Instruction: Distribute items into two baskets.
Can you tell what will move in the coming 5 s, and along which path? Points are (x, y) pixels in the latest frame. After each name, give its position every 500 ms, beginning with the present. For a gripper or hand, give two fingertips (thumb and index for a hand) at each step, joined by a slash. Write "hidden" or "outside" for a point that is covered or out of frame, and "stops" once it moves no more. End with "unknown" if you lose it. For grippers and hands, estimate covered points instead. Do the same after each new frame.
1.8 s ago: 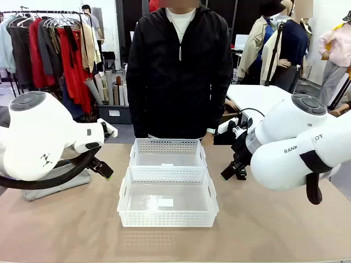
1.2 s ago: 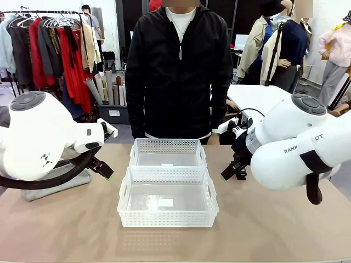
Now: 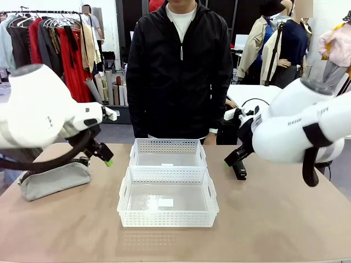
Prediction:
hand on the left: outside outside outside (149, 149)/(146, 154) (151, 148)/(147, 153) (150, 136)/(147, 142) (138, 124)/(131, 131) (112, 133)/(100, 142) (87, 142)/(69, 152) stops
hand on the right: (205, 150)/(207, 156) (207, 149)/(209, 155) (208, 148)/(211, 154) (210, 148)/(212, 154) (211, 148)/(213, 154) (214, 149)/(216, 155) (215, 149)/(217, 155) (209, 148)/(211, 154) (204, 148)/(206, 154) stops
robot's left gripper: (110, 164)/(92, 156) (90, 139)/(75, 138) (58, 111)/(49, 120) (34, 97)/(25, 105) (21, 107)/(13, 109) (21, 110)/(15, 112) (23, 109)/(19, 113) stops
robot's right gripper: (243, 156)/(226, 165) (254, 137)/(240, 139) (276, 136)/(267, 130) (302, 123)/(295, 115) (317, 122)/(312, 113) (321, 124)/(318, 115) (321, 125)/(319, 115) (318, 126)/(318, 115) stops

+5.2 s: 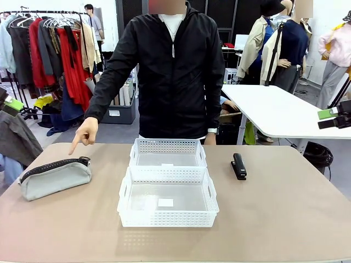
hand on the left: (86, 144)/(70, 155) (90, 142)/(74, 152) (92, 141)/(76, 151) (93, 142)/(77, 152) (94, 142)/(78, 152) (93, 143)/(78, 153) (94, 142)/(79, 152) (102, 130)/(91, 138) (122, 134)/(123, 137) (131, 131)/(129, 135) (143, 145)/(139, 149)
hand on the right: (205, 149)/(207, 155) (207, 149)/(210, 155) (213, 149)/(215, 155) (213, 149)/(215, 155) (213, 150)/(216, 156) (213, 150)/(216, 156) (214, 150)/(216, 156) (214, 150)/(216, 156) (214, 149)/(217, 155) (215, 147)/(217, 153) (210, 147)/(212, 153)
robot's left gripper: (21, 109)/(18, 114) (33, 120)/(27, 121) (43, 141)/(39, 136) (50, 149)/(48, 140) (48, 161)/(50, 150) (50, 170)/(52, 157) (53, 180)/(56, 166) (55, 184)/(58, 171) (56, 184)/(58, 176) (57, 181)/(58, 179) (57, 181)/(57, 180)

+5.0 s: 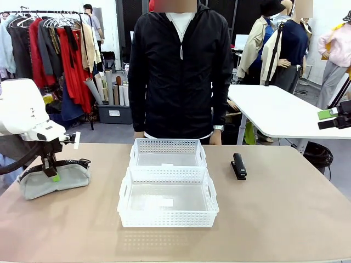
grey pencil case with black zipper: (55, 178) (53, 174) (45, 153) (43, 134) (43, 125) (42, 125) (42, 125) (42, 125) (42, 126) (43, 126) (46, 129)
hand on the left: (143, 145)/(139, 149) (143, 146)/(139, 151) (141, 146)/(138, 151) (140, 147)/(137, 151) (141, 147)/(137, 152) (151, 135)/(150, 140) (173, 115)/(169, 124) (182, 116)/(169, 128) (180, 119)/(167, 132) stops
robot's left gripper: (57, 181)/(57, 180) (57, 178)/(57, 177) (47, 157)/(48, 156) (47, 138)/(47, 137) (45, 128)/(46, 127) (46, 129)/(46, 128) (46, 129)/(46, 128) (46, 129)/(46, 128) (46, 129)/(46, 128) (46, 129)/(46, 128) (48, 132)/(49, 131)

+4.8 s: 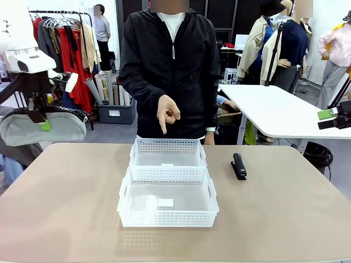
grey pencil case with black zipper: (43, 126) (49, 133) (56, 134) (65, 132) (76, 131) (85, 130) (93, 130) (103, 132) (108, 134) (115, 136) (94, 137)
hand on the left: (179, 118)/(165, 133) (179, 120)/(165, 135) (180, 121)/(166, 135) (180, 121)/(167, 135) (181, 121)/(168, 136) (181, 122)/(169, 136) (181, 122)/(169, 136) (182, 122)/(169, 136) (180, 118)/(170, 128) (183, 72)/(163, 43) (180, 73)/(161, 46)
hand on the right: (204, 148)/(206, 154) (206, 148)/(209, 154) (209, 149)/(211, 155) (210, 150)/(213, 156) (211, 151)/(213, 157) (211, 151)/(213, 157) (211, 151)/(213, 157) (210, 151)/(212, 157) stops
robot's left gripper: (47, 130)/(47, 129) (52, 136)/(53, 135) (57, 140)/(58, 139) (69, 136)/(69, 135) (78, 134)/(79, 133) (88, 133)/(88, 132) (95, 134)/(95, 133) (103, 135)/(104, 134) (110, 137)/(110, 136) (116, 139)/(116, 138) (54, 141)/(54, 140)

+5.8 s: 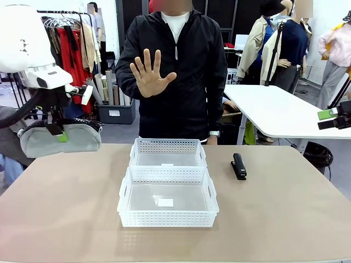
grey pencil case with black zipper: (60, 138) (60, 138) (60, 138) (60, 138) (60, 139) (58, 149) (65, 157) (72, 165) (80, 173) (105, 172) (128, 170)
hand on the left: (175, 75)/(158, 50) (178, 78)/(161, 54) (180, 116)/(171, 116) (183, 139)/(168, 159) (178, 138)/(164, 158) (177, 137)/(164, 156) (179, 136)/(166, 155) (181, 135)/(167, 154) (183, 134)/(169, 152) (184, 135)/(170, 153) (185, 136)/(171, 154)
hand on the right: (207, 151)/(209, 157) (210, 151)/(212, 157) (214, 151)/(216, 157) (212, 150)/(214, 156) (207, 148)/(209, 155) (205, 148)/(207, 155) (208, 149)/(211, 155) (212, 150)/(214, 156) (216, 151)/(218, 157) stops
robot's left gripper: (64, 141)/(64, 140) (64, 142)/(64, 141) (64, 142)/(64, 141) (64, 142)/(64, 141) (64, 142)/(64, 142) (62, 152)/(62, 151) (64, 165)/(65, 164) (68, 173)/(68, 172) (82, 177)/(82, 175) (105, 176)/(106, 174) (128, 173)/(129, 172)

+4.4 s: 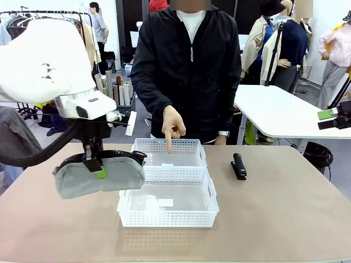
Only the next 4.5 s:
grey pencil case with black zipper: (100, 173) (123, 169) (144, 173) (158, 174) (169, 179) (172, 186) (171, 192) (169, 198) stops
hand on the left: (184, 134)/(170, 153) (185, 136)/(171, 155) (184, 136)/(171, 154) (184, 137)/(171, 154) (184, 137)/(171, 154) (184, 135)/(171, 153) (184, 133)/(171, 150) (182, 122)/(179, 132) outside outside
robot's left gripper: (101, 177)/(101, 176) (124, 172)/(124, 171) (144, 176)/(144, 175) (159, 176)/(159, 175) (171, 181)/(171, 180) (172, 191)/(172, 190) (172, 197)/(172, 196) (169, 199)/(169, 194) (167, 196)/(166, 182) (163, 186)/(160, 166)

